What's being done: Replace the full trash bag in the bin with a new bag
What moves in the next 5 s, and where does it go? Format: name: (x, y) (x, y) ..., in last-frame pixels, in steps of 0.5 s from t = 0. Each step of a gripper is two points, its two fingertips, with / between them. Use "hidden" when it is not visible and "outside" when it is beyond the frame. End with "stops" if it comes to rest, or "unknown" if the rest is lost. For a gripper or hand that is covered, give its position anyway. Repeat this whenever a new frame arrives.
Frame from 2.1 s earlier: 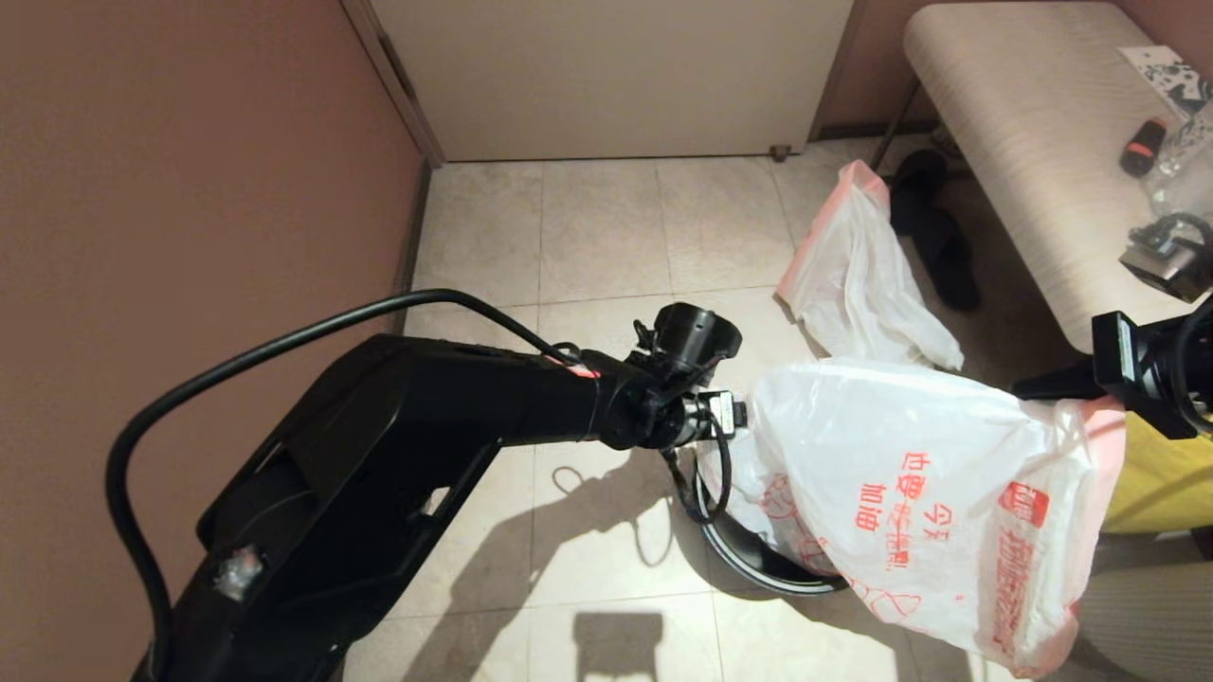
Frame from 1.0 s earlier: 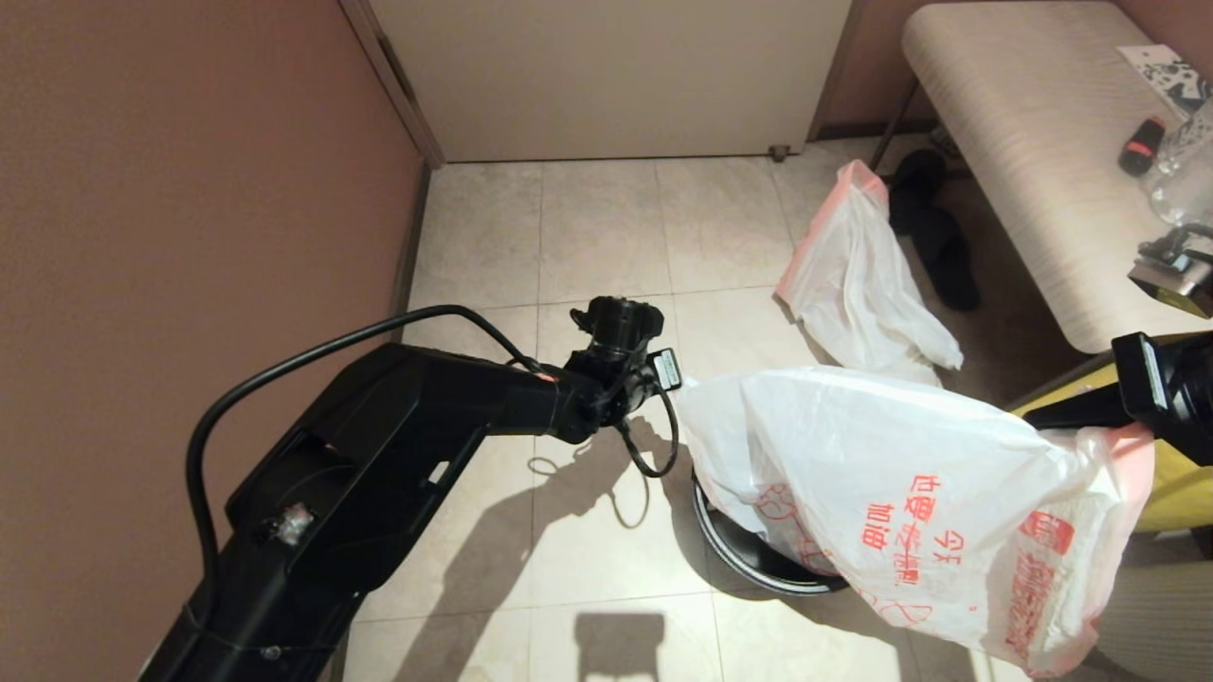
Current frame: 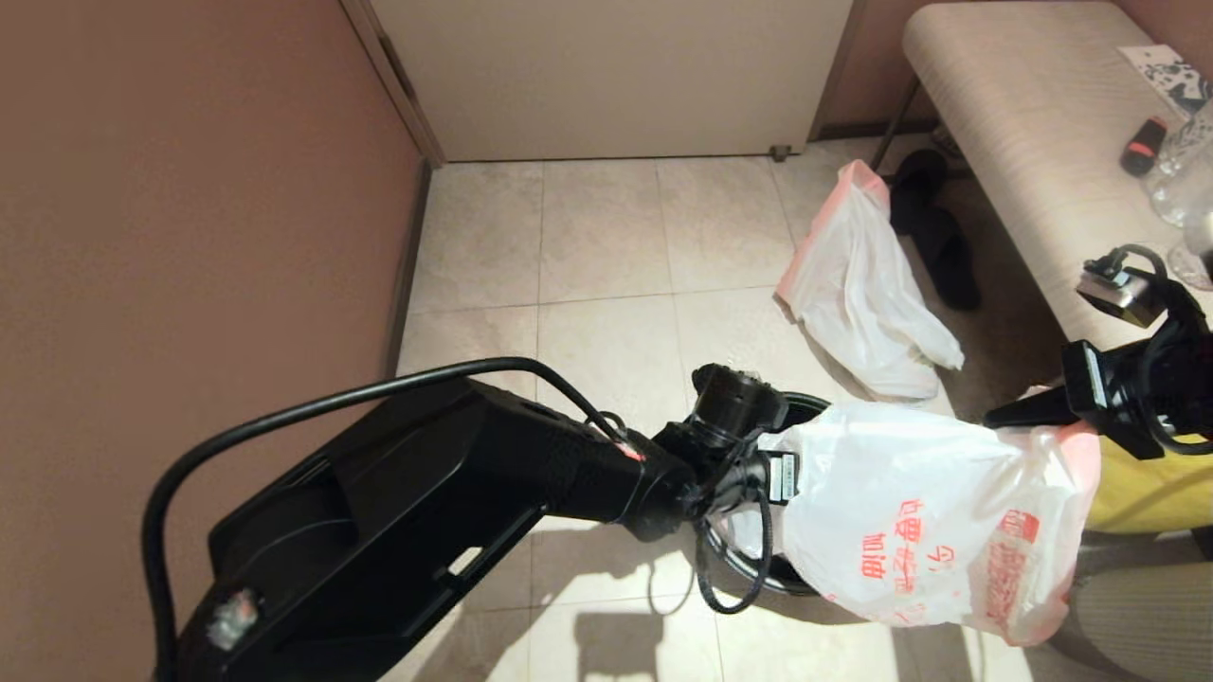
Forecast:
white plastic trash bag with red print: (917, 519) (922, 525) (882, 524) (873, 516) (859, 523) (844, 530) (840, 538) (841, 546) (841, 546) (840, 540) (837, 534)
robot's left gripper: (770, 466)/(771, 466) (768, 497)/(769, 498) (738, 470)/(739, 470) (711, 454)/(712, 454) (660, 432)/(662, 432) (639, 390)/(640, 389) (650, 403)/(652, 403) (676, 373)/(677, 372) (670, 375)/(672, 375) (665, 376)/(666, 375) (658, 366)/(659, 366)
robot's right gripper: (986, 418)/(987, 419) (994, 416)/(996, 417) (934, 409)/(935, 410) (880, 387)/(881, 388) (778, 370)/(779, 370) (716, 360)/(717, 360) (692, 442)/(694, 442) (683, 449)/(685, 449) (695, 463)/(696, 463) (678, 456)/(713, 453) (725, 410)/(782, 407)

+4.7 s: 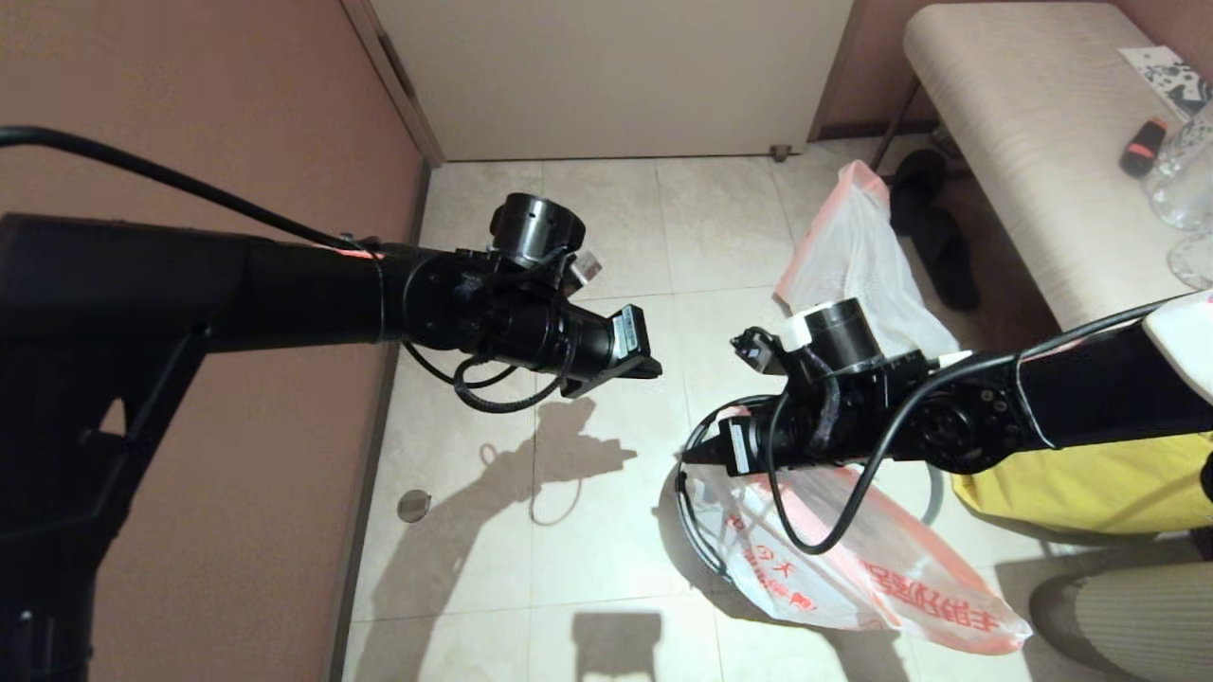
robot's left gripper: (657, 371)/(658, 370) (660, 368)/(661, 367) (653, 366)/(654, 366) (692, 344)/(693, 344) (709, 374)/(711, 374) (717, 385)/(718, 385) (713, 366)/(715, 366) (745, 389)/(746, 389) (730, 381)/(732, 381) (710, 381)/(750, 383) (681, 409)/(751, 422)
robot's right gripper: (683, 454)/(727, 449) (757, 391)/(803, 391) (800, 379)/(802, 379) (876, 416)/(878, 416) (918, 445)/(920, 446) (896, 455)/(897, 456) (859, 420)/(860, 420) (860, 444)/(861, 444) (854, 449)/(855, 450) stops

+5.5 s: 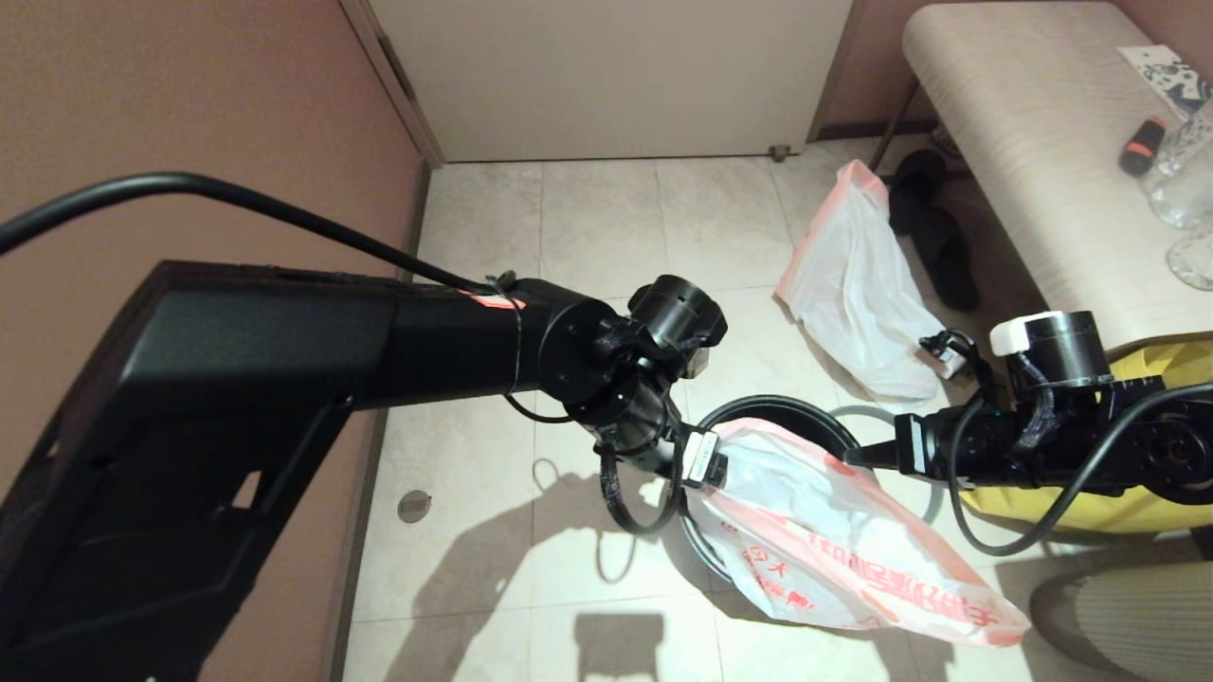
white plastic trash bag with red print: (840, 534) (838, 534) (830, 532) (817, 537) (809, 538) (803, 538) (796, 534) (791, 519) (786, 504) stops
robot's left gripper: (637, 451)/(716, 480) (619, 461)/(691, 486) (642, 476)/(645, 476) (631, 464)/(632, 464) (631, 461)/(633, 461) (622, 458)/(623, 458) (610, 463)/(612, 464) (603, 462)/(604, 462) (606, 468)/(607, 468) (606, 496)/(607, 496) (610, 515)/(611, 515)
robot's right gripper: (846, 456)/(847, 456) (846, 456)/(847, 457) (848, 457)/(849, 458) (899, 478)/(900, 477) (903, 538)/(943, 510) (879, 583)/(928, 544) (867, 574)/(907, 547) (877, 552)/(878, 551) (869, 464)/(871, 464) (865, 458)/(867, 458) (889, 490)/(890, 489)

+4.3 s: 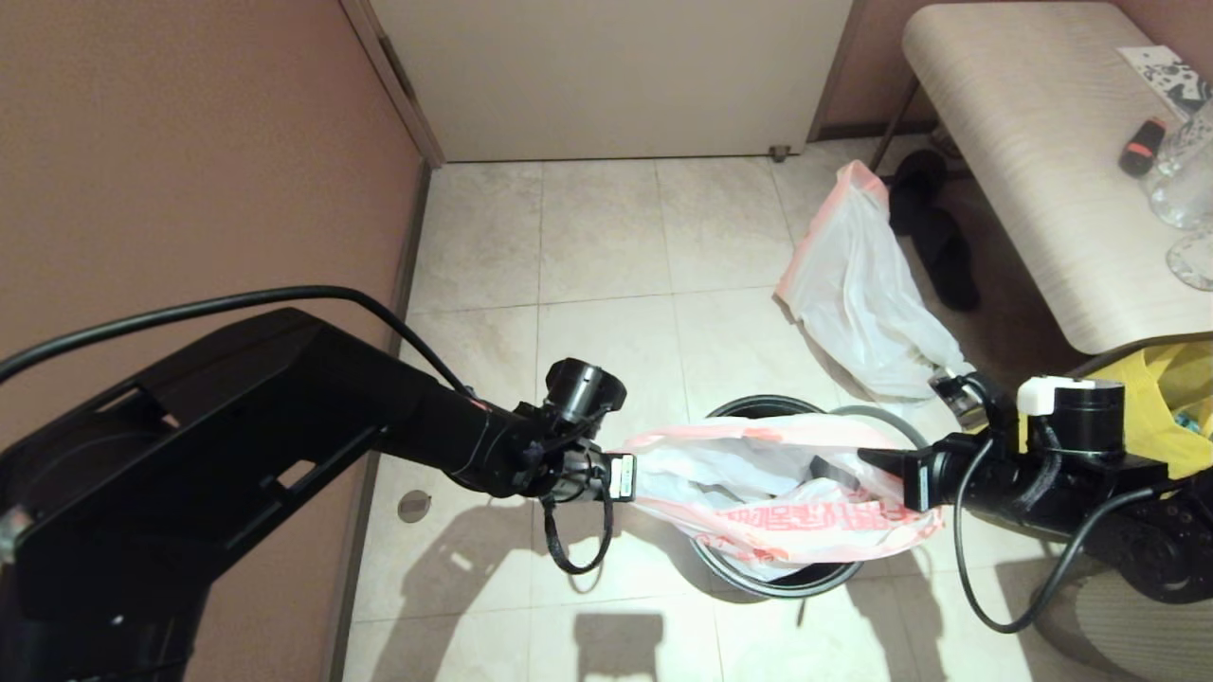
white plastic trash bag with red print: (783, 496) (782, 504) (781, 511) (776, 508) (765, 496) (752, 484) (755, 471) (762, 459) stops
robot's left gripper: (607, 480)/(608, 480) (611, 509)/(612, 510) (608, 517)/(610, 518) (608, 493)/(609, 493) (610, 472)/(611, 472) (602, 439)/(603, 439) (612, 427)/(613, 427) (630, 403)/(631, 402) (618, 398)/(619, 398) (614, 422)/(615, 422) (626, 429)/(626, 429)
robot's right gripper: (861, 451)/(862, 451) (877, 486)/(878, 486) (889, 500)/(890, 499) (886, 501)/(887, 501) (868, 489)/(869, 488) (871, 466)/(873, 466) (869, 443)/(871, 442) (865, 392)/(867, 392) (866, 382)/(867, 381) (877, 405)/(878, 405) (874, 424)/(876, 424)

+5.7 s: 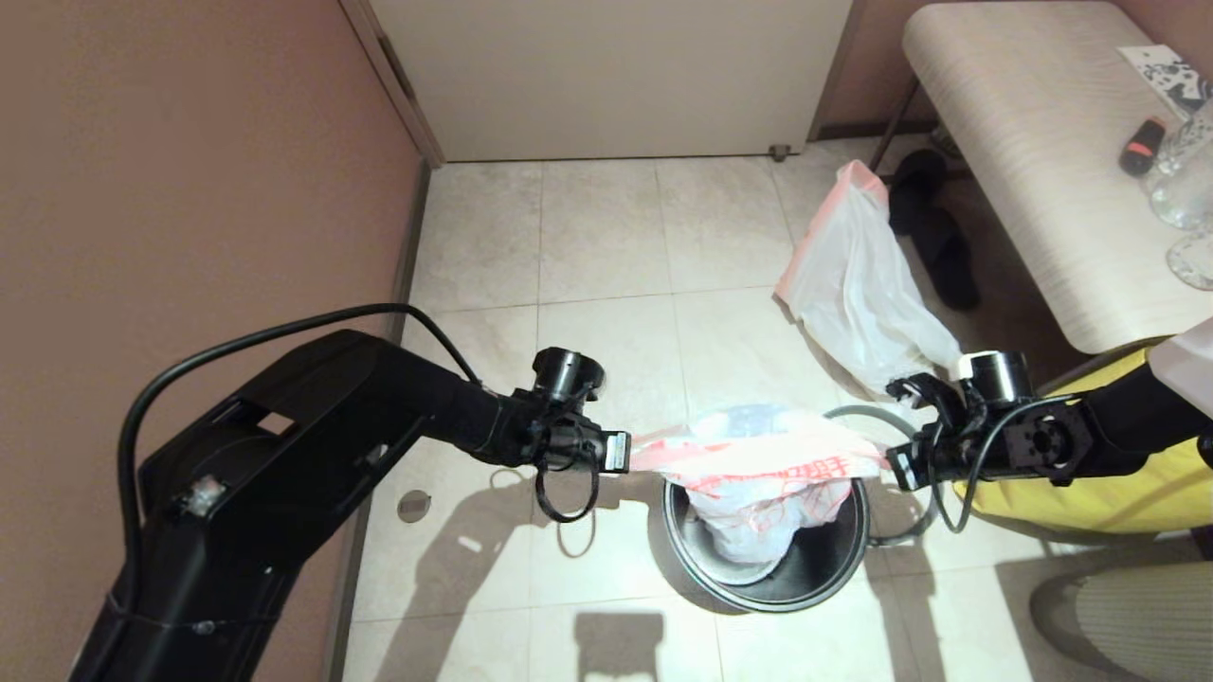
robot's left gripper: (614, 456)/(615, 456) (610, 470)/(611, 470) (597, 461)/(627, 464) (596, 412)/(643, 409) (618, 398)/(619, 398) (621, 396)/(622, 395) (622, 398)/(624, 398) (628, 399)/(629, 399) (657, 370)/(659, 370) (684, 400)/(685, 401) (694, 402)/(701, 408)
robot's right gripper: (884, 460)/(886, 460) (889, 464)/(890, 463) (880, 462)/(909, 449) (883, 413)/(922, 399) (809, 384)/(810, 384) (789, 469)/(790, 468) (809, 543)/(810, 542) (805, 551)/(806, 550) (842, 494)/(843, 493) (938, 410)/(939, 409) (947, 404)/(948, 404)

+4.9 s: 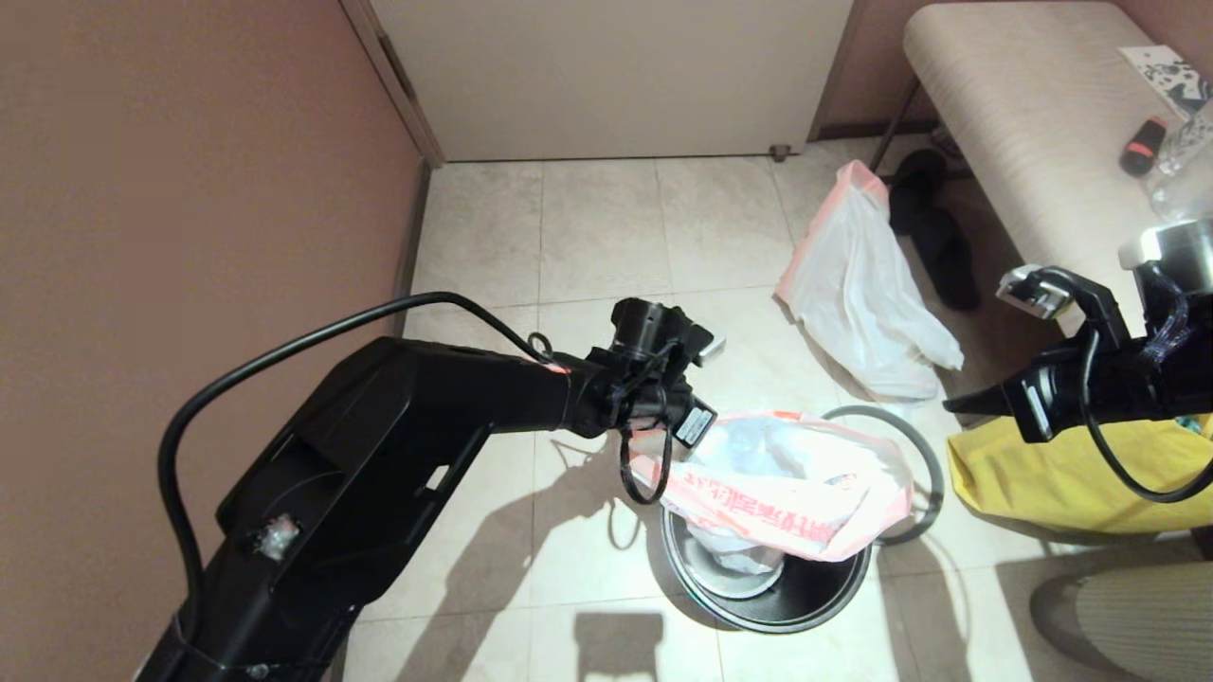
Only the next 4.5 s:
white plastic trash bag with red print: (768, 494) (768, 494) (768, 494) (767, 494) (766, 485) (765, 475) (765, 471) (768, 473) (763, 470) (752, 461)
black round trash bin: (766, 529) (766, 529) (766, 529) (765, 528) (761, 521) (757, 514) (757, 510) (763, 513) (758, 505) (747, 489)
robot's left gripper: (695, 403)/(698, 406) (690, 387)/(725, 417) (680, 402)/(724, 444) (665, 418)/(701, 453) (676, 427)/(682, 432) (682, 428)/(688, 433) (684, 438)/(691, 441) (690, 442)/(697, 446) (686, 431)/(693, 435) (668, 409)/(675, 411)
robot's right gripper: (947, 404)/(948, 404) (949, 406)/(950, 406) (966, 390)/(967, 389) (971, 384)/(972, 384) (969, 385)/(970, 385) (953, 390)/(954, 389) (888, 421)/(889, 420) (851, 420)/(852, 420) (829, 434)/(830, 434) (820, 449)/(821, 448)

